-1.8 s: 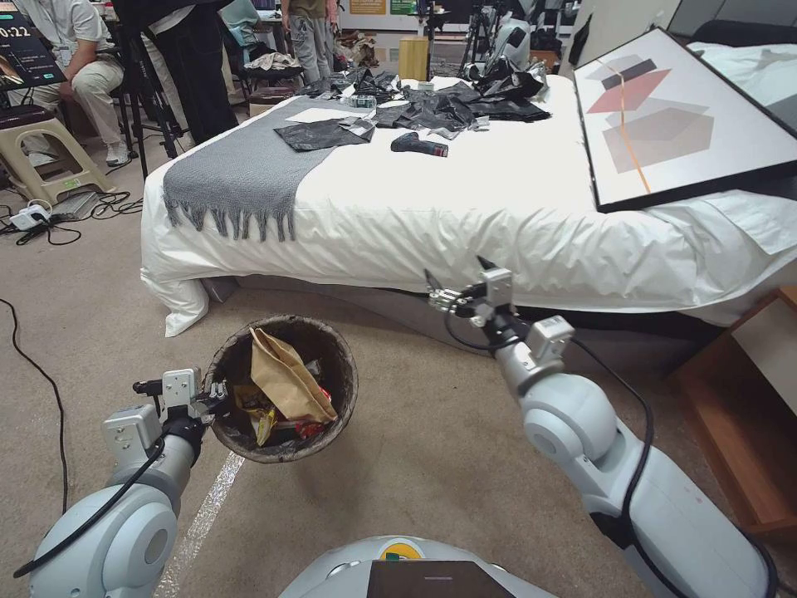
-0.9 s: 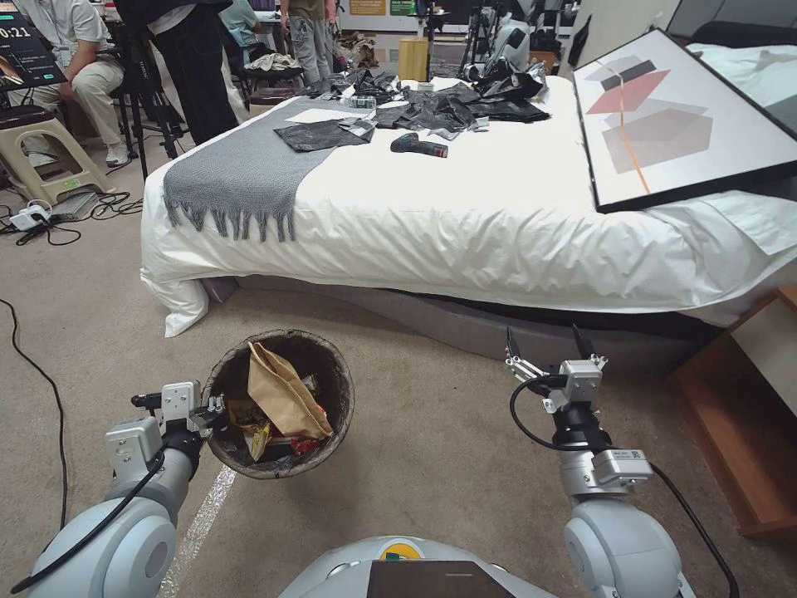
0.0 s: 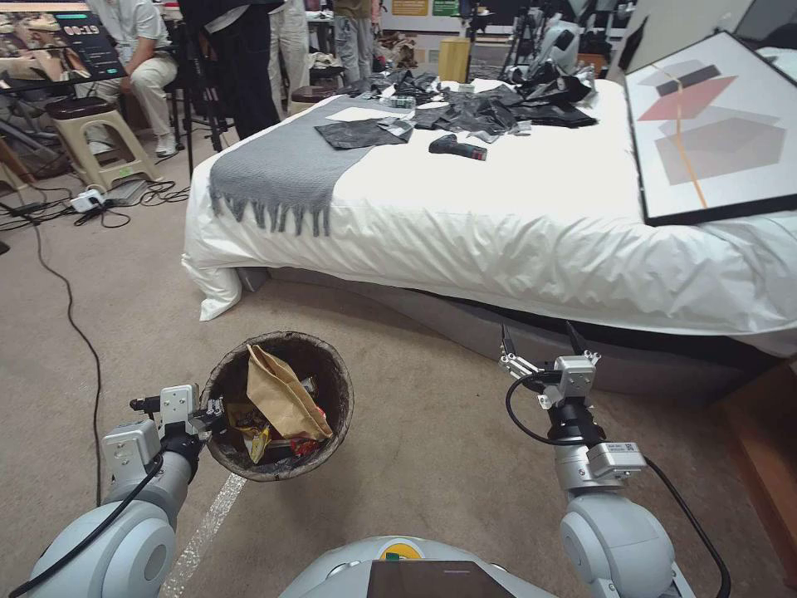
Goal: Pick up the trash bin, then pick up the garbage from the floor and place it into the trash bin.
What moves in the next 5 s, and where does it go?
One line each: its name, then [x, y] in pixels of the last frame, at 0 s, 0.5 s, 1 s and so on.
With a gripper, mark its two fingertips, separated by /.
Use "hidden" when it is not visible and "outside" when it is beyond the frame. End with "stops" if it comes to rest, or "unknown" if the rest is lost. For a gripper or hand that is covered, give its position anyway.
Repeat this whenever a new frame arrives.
robot's right gripper: [565, 326]/[505, 328] [560, 326]/[501, 329] [555, 329]/[497, 333] [555, 331]/[497, 335] [554, 331]/[496, 335] [552, 330]/[495, 333] stops

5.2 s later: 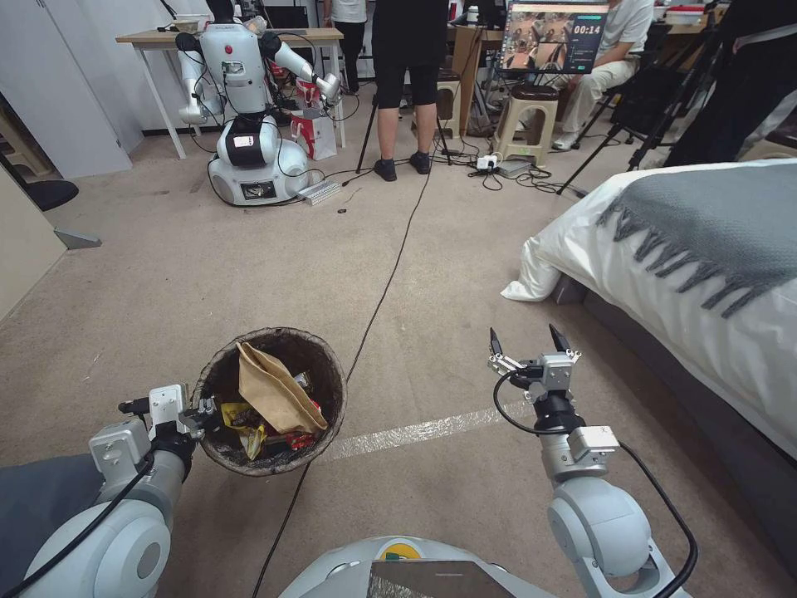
round trash bin with dark liner: [269, 402] [259, 405] [244, 414] [250, 420] [256, 427] [260, 433] [261, 438] [263, 439] [264, 439] [262, 440] [255, 442]
robot's left gripper: [210, 384]/[213, 383] [196, 393]/[199, 393] [179, 406]/[182, 405] [187, 411]/[189, 410] [195, 418]/[197, 417] [201, 425]/[203, 424] [205, 431]/[207, 429] [209, 437]/[212, 436] [213, 439]/[216, 437] [212, 443]/[225, 436] [189, 444]/[232, 420]

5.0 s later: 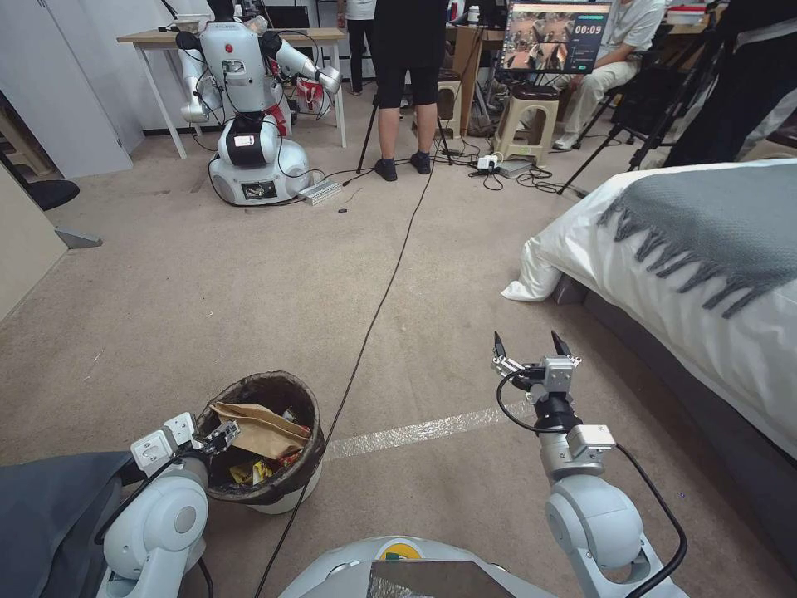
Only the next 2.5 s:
robot's left gripper: [189, 444]/[232, 420] [171, 433]/[228, 403] [151, 407]/[214, 382] [134, 350]/[209, 340] [139, 376]/[218, 366] [139, 381]/[217, 370]
robot's right gripper: [552, 333]/[497, 334] [551, 333]/[497, 333] [553, 329]/[499, 328] [576, 336]/[518, 332] [592, 344]/[529, 340] [595, 344]/[531, 340]

